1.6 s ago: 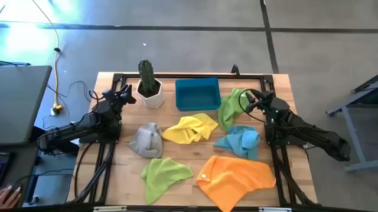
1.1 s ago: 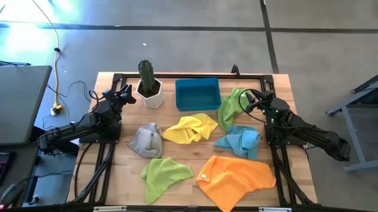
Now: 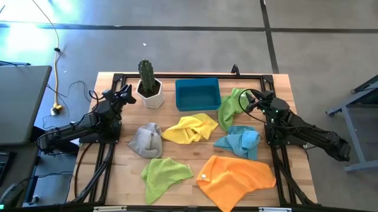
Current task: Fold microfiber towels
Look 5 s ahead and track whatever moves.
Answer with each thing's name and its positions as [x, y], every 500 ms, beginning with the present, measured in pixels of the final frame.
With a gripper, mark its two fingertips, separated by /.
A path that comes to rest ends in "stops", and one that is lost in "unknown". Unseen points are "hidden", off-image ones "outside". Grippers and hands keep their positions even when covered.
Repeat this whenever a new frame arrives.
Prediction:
robot's right gripper: [246, 93]/[250, 91] [246, 93]/[250, 91] [246, 93]/[250, 91] [246, 93]/[250, 91] [246, 93]/[250, 91] [246, 93]/[250, 91] [247, 92]/[251, 90] [246, 89]/[250, 87] [256, 80]/[258, 78] [258, 78]/[259, 76] [238, 79]/[240, 76]

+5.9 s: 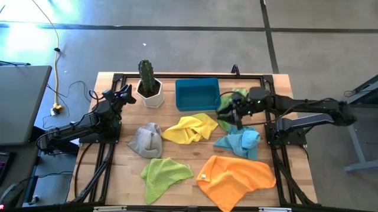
orange towel: [233, 180] [233, 180] [233, 180] [233, 180] [240, 184] [252, 178] [254, 177] stops
blue towel: [240, 141] [240, 141] [240, 141] [240, 141] [240, 141] [247, 137] stops
robot's right gripper: [216, 119]/[216, 114] [225, 159]/[225, 156] [223, 175]/[223, 171] [218, 162]/[218, 157] [235, 167]/[235, 162] [259, 155]/[261, 149] [262, 148]/[263, 143] [227, 123]/[231, 120] [223, 113]/[227, 110] [223, 116]/[227, 113] [230, 114]/[233, 111]

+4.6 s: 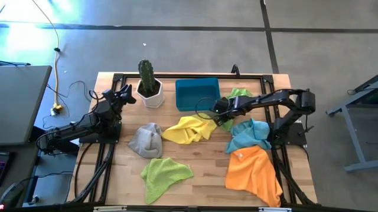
blue towel: [249, 135] [249, 135] [249, 135] [249, 135] [250, 134] [252, 131] [253, 130] stops
green towel: [234, 107] [238, 104] [243, 99] [244, 99] [244, 98] stops
robot's right gripper: [223, 117]/[227, 114] [232, 112]/[236, 109] [239, 103]/[243, 102] [229, 108]/[233, 106] [236, 134]/[239, 131] [243, 129]/[247, 126] [245, 121]/[250, 120] [229, 119]/[234, 118] [222, 131]/[226, 129] [226, 131]/[230, 129] [237, 126]/[241, 124]

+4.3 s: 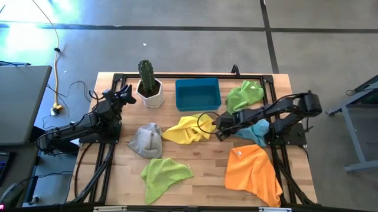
robot's left gripper: [128, 85]/[132, 85] [128, 85]/[132, 85] [128, 85]/[132, 85] [128, 85]/[132, 85] [128, 85]/[132, 85] [129, 86]/[133, 86] [134, 88]/[136, 87] [146, 103]/[144, 105] [141, 110]/[137, 114] [143, 104]/[140, 109] [170, 125]/[169, 130]
robot's right gripper: [224, 133]/[228, 131] [233, 128]/[237, 125] [243, 122]/[247, 120] [234, 119]/[238, 117] [211, 115]/[215, 112] [197, 117]/[200, 115] [196, 125]/[199, 122] [197, 125]/[199, 122] [196, 124]/[199, 120] stops

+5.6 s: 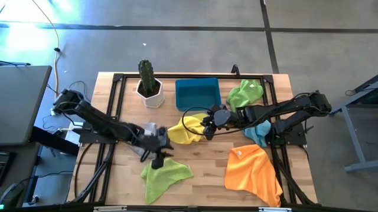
lime green towel: [163, 177] [162, 178] [139, 173] [127, 168] stops
gray towel: [147, 141] [147, 141] [143, 138] [139, 134] stops
robot's left gripper: [174, 151]/[173, 157] [161, 169]/[160, 175] [135, 167]/[135, 173] [119, 159]/[121, 164] [127, 160]/[129, 165] [147, 145]/[150, 150] [158, 141]/[161, 146] [163, 143]/[165, 148] [163, 142]/[166, 147] [164, 140]/[166, 145] [172, 135]/[175, 141]
robot's right gripper: [201, 123]/[204, 120] [204, 124]/[207, 120] [205, 124]/[207, 120] [205, 125]/[207, 120] [205, 125]/[207, 120] [204, 124]/[208, 121] [204, 126]/[208, 124] [201, 130]/[205, 128] [202, 130]/[206, 129] [205, 131]/[205, 131] [201, 136]/[201, 136]

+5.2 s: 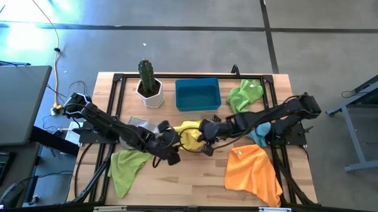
yellow towel: [190, 135] [194, 143] [196, 146] [198, 148] [198, 148] [195, 148] [190, 142] [189, 133] [191, 126] [192, 117] [193, 138]
robot's left gripper: [183, 138]/[185, 144] [196, 134]/[197, 141] [195, 136]/[196, 143] [179, 142]/[179, 148] [171, 141]/[172, 144] [173, 144]/[173, 144] [168, 127]/[168, 127] [165, 119]/[165, 119] [165, 107]/[165, 107] [165, 110]/[165, 110] [167, 149]/[167, 149]
robot's right gripper: [199, 137]/[199, 137] [206, 135]/[206, 135] [205, 130]/[205, 130] [207, 131]/[207, 131] [207, 130]/[207, 130] [207, 130]/[207, 130] [211, 128]/[211, 128] [213, 130]/[213, 130] [217, 117]/[217, 117] [215, 119]/[215, 119] [221, 150]/[221, 150]

